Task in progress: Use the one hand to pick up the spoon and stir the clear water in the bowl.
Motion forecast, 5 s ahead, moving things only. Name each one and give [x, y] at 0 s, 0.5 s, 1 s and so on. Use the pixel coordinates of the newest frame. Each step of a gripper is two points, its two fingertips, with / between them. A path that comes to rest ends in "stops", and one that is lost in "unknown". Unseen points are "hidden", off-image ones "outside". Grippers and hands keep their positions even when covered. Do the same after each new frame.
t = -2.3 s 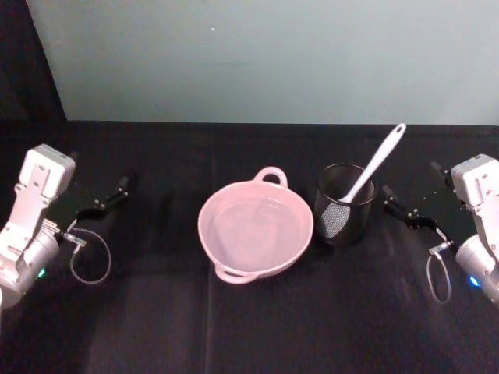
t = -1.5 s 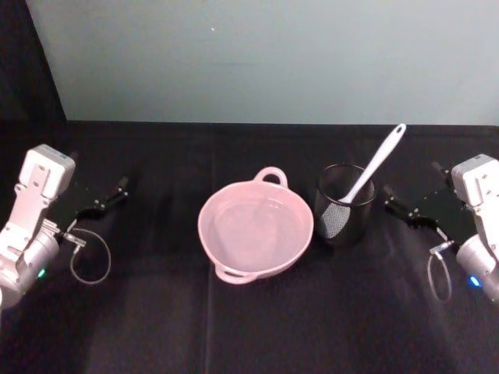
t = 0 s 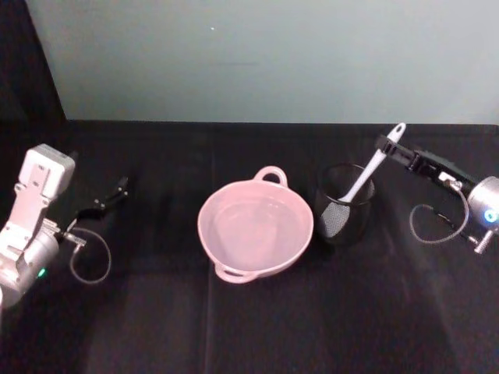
white silicone spoon: [361, 182] [361, 182] [361, 182] [362, 182] [371, 170] [386, 113] [329, 110] [271, 145] [251, 182] [252, 173] [272, 180]
robot's right gripper: [378, 143]/[408, 149] [371, 138]/[401, 144] [375, 140]/[396, 143] [384, 142]/[391, 143] [387, 131]/[392, 130] [398, 70]/[405, 66] [339, 30]/[345, 25] [261, 120]/[265, 115] [232, 162]/[237, 156] [243, 135]/[248, 130] [265, 152]/[270, 146]

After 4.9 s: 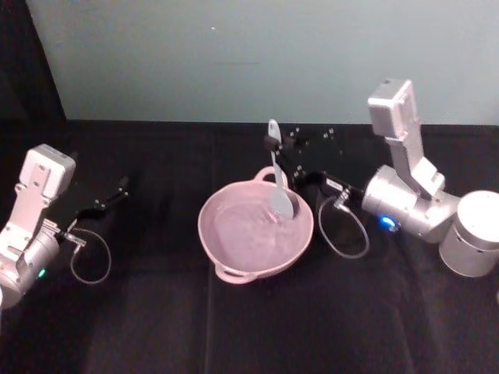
white silicone spoon: [278, 173] [247, 209] [249, 172] [279, 175] [245, 199] [242, 168] [275, 168] [266, 168] [257, 167] [267, 181] [248, 188]
robot's right gripper: [267, 143]/[272, 137] [234, 176]/[239, 170] [239, 133]/[245, 129] [268, 137]/[274, 132] [234, 159]/[240, 154] [234, 127]/[239, 123] [265, 130]/[271, 126] [237, 152]/[242, 147] [247, 129]/[253, 124] [268, 140]/[275, 135] [227, 157]/[233, 152]

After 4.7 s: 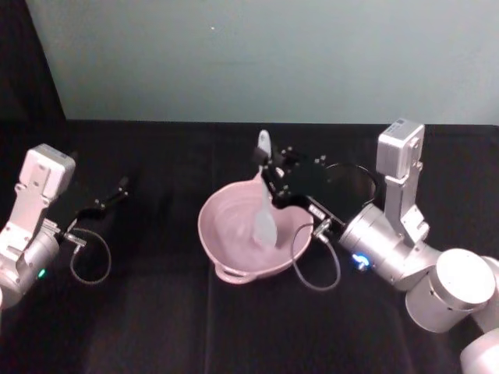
white silicone spoon: [265, 193] [236, 184] [271, 174] [272, 173] [251, 178] [274, 163] [262, 197] [233, 193] [255, 175] [277, 173] [268, 180]
robot's right gripper: [255, 154]/[262, 149] [226, 144]/[232, 140] [265, 124]/[272, 120] [256, 157]/[262, 153] [230, 148]/[236, 144] [264, 122]/[271, 119] [249, 158]/[255, 153] [218, 153]/[224, 148] [239, 132]/[246, 128] [268, 135]/[275, 131] [293, 152]/[299, 147]

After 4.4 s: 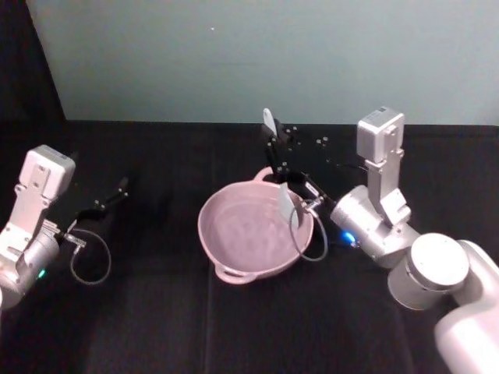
white silicone spoon: [279, 172] [270, 179] [260, 185] [250, 192] [257, 180] [251, 189] [246, 199] [261, 192] [267, 186] [240, 187] [294, 148]
robot's right gripper: [264, 131]/[270, 127] [288, 147]/[294, 142] [290, 165]/[295, 159] [252, 162]/[258, 156] [249, 149]/[255, 143] [267, 159]/[273, 154] [241, 170]/[246, 164] [258, 144]/[264, 139] [260, 168]/[266, 162] [240, 156]/[246, 151] [290, 116]/[297, 112]

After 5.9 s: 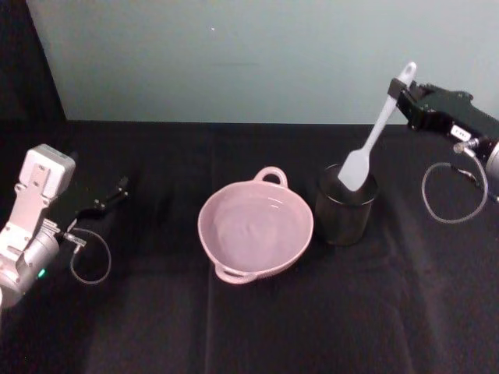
white silicone spoon: [375, 132] [363, 163] [356, 178] [357, 182] stops
robot's right gripper: [393, 91]/[399, 89] [381, 122]/[386, 120] [372, 138]/[378, 137] [373, 141]/[378, 141] [374, 141]/[379, 140] [366, 142]/[383, 139] [359, 144]/[390, 138] [371, 144]/[409, 131] [394, 150]/[438, 130] [430, 160]/[483, 143] [437, 164]/[490, 150]

